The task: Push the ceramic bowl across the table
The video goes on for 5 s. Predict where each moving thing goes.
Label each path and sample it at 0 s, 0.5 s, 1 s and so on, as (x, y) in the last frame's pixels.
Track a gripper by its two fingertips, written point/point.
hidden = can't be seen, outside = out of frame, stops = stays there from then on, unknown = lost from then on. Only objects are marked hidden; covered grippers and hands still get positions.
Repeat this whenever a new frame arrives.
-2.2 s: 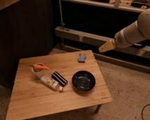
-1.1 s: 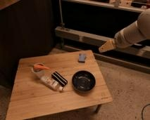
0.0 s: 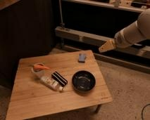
robot's right gripper: (116, 45)/(100, 52) (116, 45)/(100, 52) (116, 45)/(100, 52) (116, 45)/(100, 52) (116, 45)/(100, 52) (116, 45)/(100, 52) (116, 45)/(100, 52) (116, 45)/(100, 52) (118, 57)/(102, 62) (117, 74)/(102, 77) (117, 87)/(101, 89)

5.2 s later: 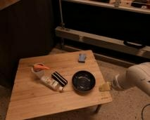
robot's right gripper: (114, 88)/(100, 90) (98, 87)/(95, 87) (97, 89)/(96, 89) (87, 90)/(86, 90) (85, 93)/(84, 92) (91, 94)/(89, 93) (90, 93)/(88, 93) (96, 85)/(95, 85) (103, 82)/(102, 82) (102, 86)/(101, 86) (100, 88)/(99, 88)

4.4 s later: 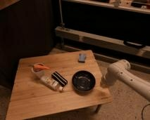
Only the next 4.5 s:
black ceramic bowl: (84, 81) (84, 81) (84, 81) (82, 81) (78, 79) (74, 76) (70, 72) (66, 69) (62, 65) (58, 63)
robot's right gripper: (102, 85)/(101, 85) (100, 88)/(99, 88) (98, 88)/(97, 88) (95, 88)/(94, 88) (90, 86)/(89, 86) (86, 82)/(85, 81) (80, 79)/(79, 78) (74, 77)/(73, 76) (71, 71)/(70, 71) (64, 70)/(63, 69)

